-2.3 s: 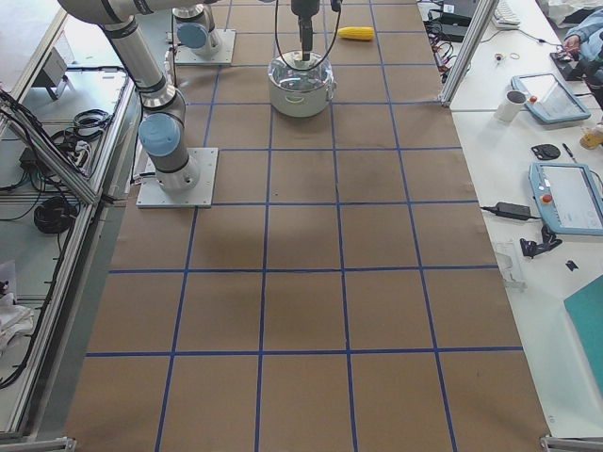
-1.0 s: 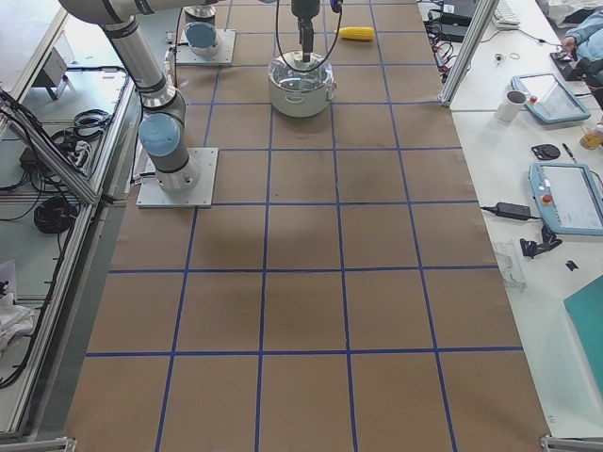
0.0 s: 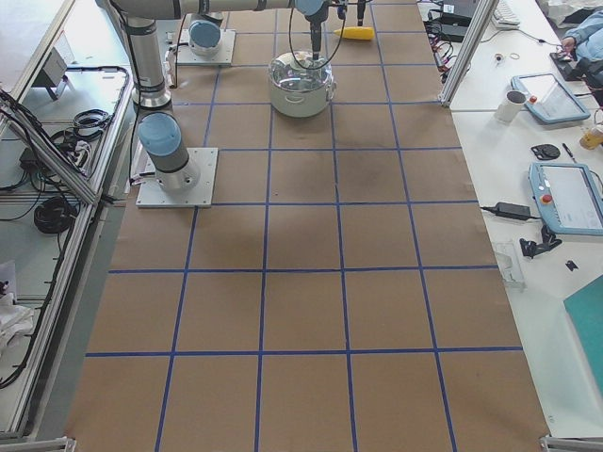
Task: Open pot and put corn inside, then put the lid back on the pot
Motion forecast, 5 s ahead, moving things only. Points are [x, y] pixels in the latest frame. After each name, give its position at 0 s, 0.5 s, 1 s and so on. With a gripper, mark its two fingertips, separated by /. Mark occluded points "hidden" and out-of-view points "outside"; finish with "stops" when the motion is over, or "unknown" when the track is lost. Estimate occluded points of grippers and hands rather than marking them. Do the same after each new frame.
glass pot lid: [301, 71] [301, 71] [301, 70] [302, 70] [303, 69] [307, 69] [315, 69] [322, 69] [321, 71] stops
yellow corn cob: [355, 33] [355, 33] [355, 31] [354, 25] [354, 19] [351, 16] [344, 20] [337, 25] [322, 36] [308, 48] [299, 61]
robot's left gripper: [359, 18]/[359, 27] [357, 27]/[357, 37] [355, 34]/[355, 41] [353, 33]/[353, 38] [353, 25]/[354, 29] [350, 18]/[351, 22] [344, 17]/[345, 21] [331, 32]/[332, 37] [311, 52]/[311, 57] [303, 62]/[303, 67] [303, 64]/[303, 69]
robot's right gripper: [314, 45]/[315, 60] [304, 50]/[305, 64] [300, 54]/[299, 68] [298, 56]/[298, 69] [300, 59]/[300, 67] [303, 54]/[303, 61] [312, 47]/[311, 55] [318, 56]/[317, 65] stops

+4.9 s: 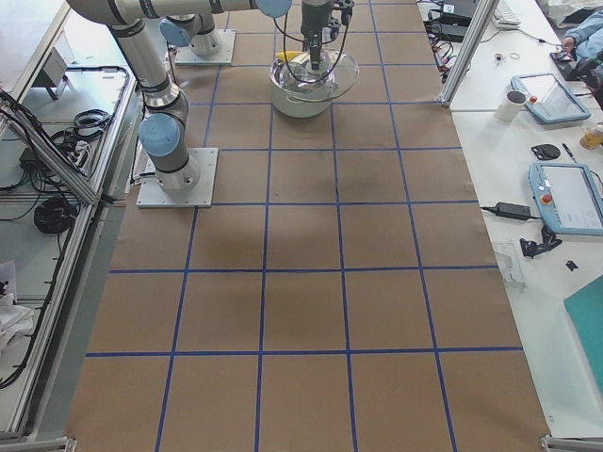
glass pot lid: [319, 75] [319, 75] [318, 72] [316, 68] [314, 65] [313, 66] [311, 68] [308, 69] [305, 70] stops
yellow corn cob: [298, 56] [302, 74] [303, 80] [303, 82] stops
robot's left gripper: [303, 64]/[303, 69] [303, 59]/[303, 70] [306, 50]/[306, 64] [326, 15]/[328, 28] outside outside outside outside outside stops
robot's right gripper: [316, 59]/[316, 68] [316, 59]/[316, 68] [316, 59]/[316, 68] [315, 59]/[314, 69] [312, 51]/[311, 59] [312, 51]/[310, 59] [311, 55]/[309, 63] [306, 56]/[305, 63] stops

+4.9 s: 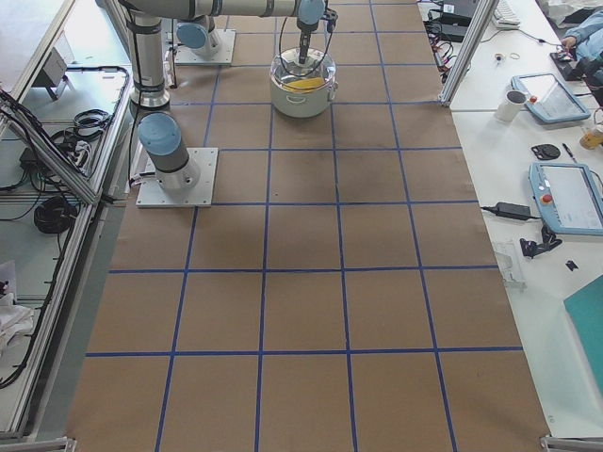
robot's right gripper: [303, 56]/[302, 64] [302, 58]/[301, 65] [301, 59]/[301, 66] [301, 59]/[300, 66] [301, 58]/[300, 66] [301, 58]/[300, 66] [301, 57]/[300, 67] [304, 49]/[303, 61] [312, 42]/[312, 59] [317, 51]/[317, 70] [317, 50]/[317, 69]

